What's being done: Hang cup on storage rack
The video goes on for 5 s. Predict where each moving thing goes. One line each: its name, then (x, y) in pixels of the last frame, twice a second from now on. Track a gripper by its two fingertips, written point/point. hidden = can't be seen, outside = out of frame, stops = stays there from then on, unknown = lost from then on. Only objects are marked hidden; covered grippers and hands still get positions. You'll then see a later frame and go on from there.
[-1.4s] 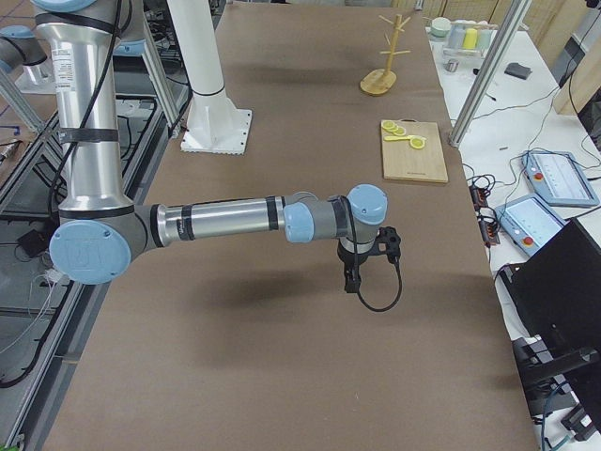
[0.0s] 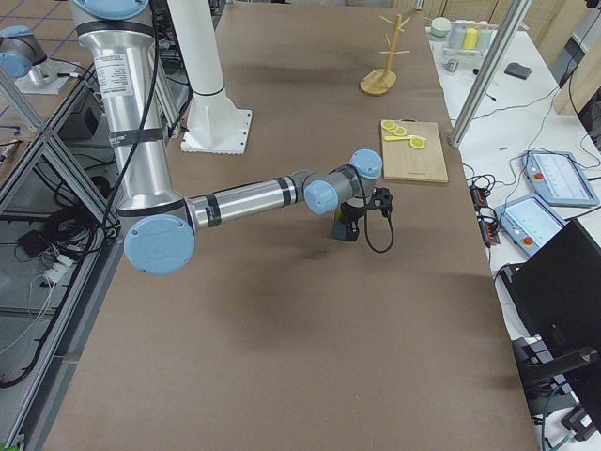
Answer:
dark blue cup: (343, 225) (345, 222) (347, 217) (340, 180) (333, 153) (327, 144) (321, 135) (319, 129) stops
robot's left gripper: outside outside outside outside/(326, 0) (340, 21)/(330, 23) (340, 56)/(326, 58) (331, 84)/(315, 86) (323, 101)/(307, 104) (318, 110)/(301, 113) (318, 115)/(302, 117) (325, 117)/(310, 121)
robot's right gripper: (346, 219)/(348, 240) (345, 224)/(347, 237) (352, 219)/(353, 220) (347, 183)/(347, 184) (337, 148)/(338, 149) (328, 140)/(328, 141) (327, 134)/(327, 135) (326, 129)/(326, 130) (323, 123)/(330, 129) (332, 115)/(346, 130) (337, 127)/(352, 144)

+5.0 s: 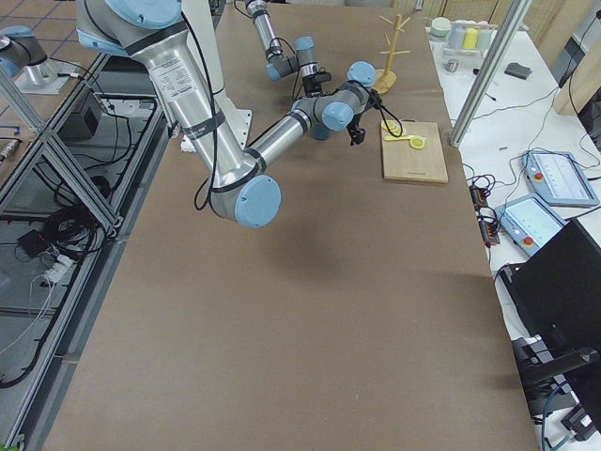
dark blue cup: (319, 128) (319, 128) (323, 121) (330, 109) (337, 97) (350, 83) (368, 66) (386, 49) (398, 39) (402, 36) (406, 34)
robot's left gripper: (325, 117)/(310, 121) (328, 120)/(315, 123) (326, 122)/(318, 124) (323, 121)/(319, 122) (325, 107)/(323, 107) (339, 86)/(340, 84) (364, 62)/(367, 60) (376, 52)/(380, 48) (385, 45)/(389, 41) (391, 42)/(394, 38) (395, 40)/(398, 36)
robot's right gripper: (337, 127)/(352, 144) (340, 133)/(356, 150) (342, 135)/(357, 153) (344, 136)/(359, 154) (349, 152)/(363, 173) (352, 178)/(363, 201) (357, 209)/(363, 236) (351, 235)/(353, 265) (350, 237)/(352, 267) stops

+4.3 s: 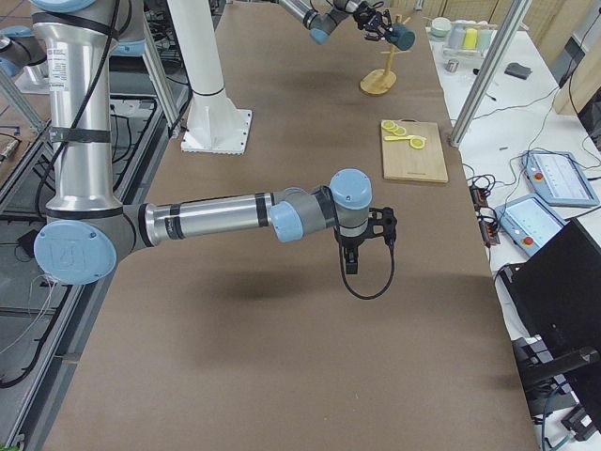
robot's left gripper: (390, 42)/(393, 38) (393, 41)/(397, 37) (395, 38)/(398, 34) (390, 39)/(393, 35) (388, 40)/(392, 35) (374, 40)/(388, 24) (359, 21)/(373, 4) (349, 16)/(357, 4) outside/(359, 1) outside/(349, 2) outside/(336, 3)
robot's right gripper: (349, 238)/(351, 268) (348, 239)/(350, 269) (346, 240)/(348, 270) (346, 240)/(347, 270) (346, 240)/(347, 270) (346, 240)/(347, 270) (347, 239)/(348, 269) (349, 233)/(352, 263) (352, 239)/(356, 269) (353, 263)/(358, 295) (348, 287)/(352, 320)

